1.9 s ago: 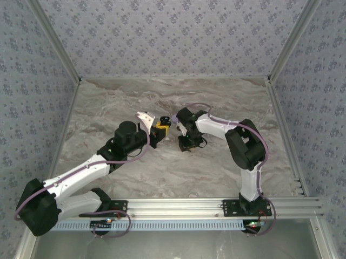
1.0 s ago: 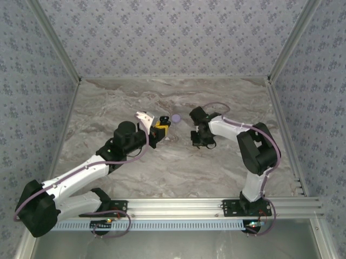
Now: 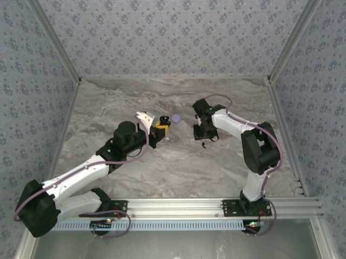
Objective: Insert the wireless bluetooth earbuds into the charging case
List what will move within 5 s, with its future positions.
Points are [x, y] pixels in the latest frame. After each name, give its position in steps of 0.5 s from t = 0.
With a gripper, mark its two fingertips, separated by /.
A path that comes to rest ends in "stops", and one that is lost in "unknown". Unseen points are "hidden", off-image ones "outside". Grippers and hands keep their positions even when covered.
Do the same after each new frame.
black round charging case: [165, 121] [165, 121] [165, 121] [165, 121] [168, 124] [172, 124] [174, 124] [175, 122] [176, 122] [176, 120] [176, 119]
black earbud: [204, 145] [204, 145] [204, 145] [204, 145] [204, 144] [198, 132] [190, 123] [184, 115] [180, 115] stops
robot's left gripper: [164, 125]/[166, 127] [164, 125]/[166, 127] [164, 125]/[166, 127] [164, 125]/[166, 127] [167, 127]/[169, 129] [172, 129]/[174, 131] [173, 127]/[175, 128] [174, 126]/[176, 127] [176, 126]/[178, 127] [176, 123]/[178, 124] [176, 122]/[178, 123]
robot's right gripper: [198, 138]/[204, 137] [200, 143]/[206, 142] [201, 145]/[205, 144] [202, 144]/[205, 143] [204, 143]/[206, 143] [197, 130]/[199, 130] [191, 121]/[193, 121] [184, 112]/[186, 112] [180, 112]/[181, 113] stops

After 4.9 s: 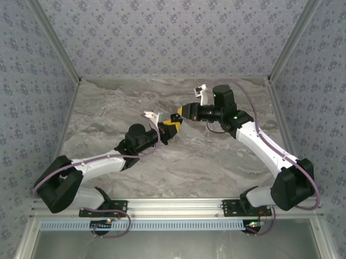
black round charging case: [176, 119] [176, 119] [176, 118] [176, 118] [176, 118] [176, 119] [179, 121] [182, 122] stops
black earbud: [178, 114] [178, 115] [178, 115] [177, 116] [177, 116] [177, 117] [181, 119] [184, 120] [186, 121] hidden hidden
robot's left gripper: [176, 122]/[178, 123] [176, 122]/[178, 123] [177, 121]/[178, 122] [176, 122]/[178, 123] [176, 122]/[178, 123] [176, 122]/[178, 123] [177, 125]/[179, 126] [182, 126]/[184, 128] stops
robot's right gripper: [179, 111]/[180, 112] [178, 112]/[179, 112] [178, 112]/[179, 112] [177, 113]/[179, 114] [178, 115]/[180, 115] [178, 113]/[182, 114] [189, 111]/[193, 112] [190, 114]/[193, 115] [189, 116]/[190, 117] stops

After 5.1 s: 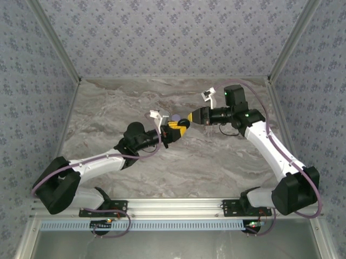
black round charging case: [184, 124] [181, 124] [174, 124] [172, 127] [173, 129] [174, 131] stops
robot's left gripper: [183, 126]/[184, 127] [180, 126]/[182, 127] [172, 126]/[175, 126] [170, 130]/[173, 130] [173, 132]/[175, 131] [173, 134]/[177, 133] [168, 133]/[177, 131] [149, 124]/[161, 124] [122, 124]/[137, 124] [99, 128]/[118, 127] [95, 132]/[114, 130]
robot's right gripper: [188, 118]/[190, 118] [199, 119]/[202, 119] [210, 122]/[213, 123] [211, 124]/[215, 125] [211, 125]/[215, 126] [211, 125]/[215, 126] [212, 125]/[217, 127] [222, 126]/[230, 128] [232, 126]/[244, 128] [244, 129]/[256, 132] [242, 130]/[255, 132]

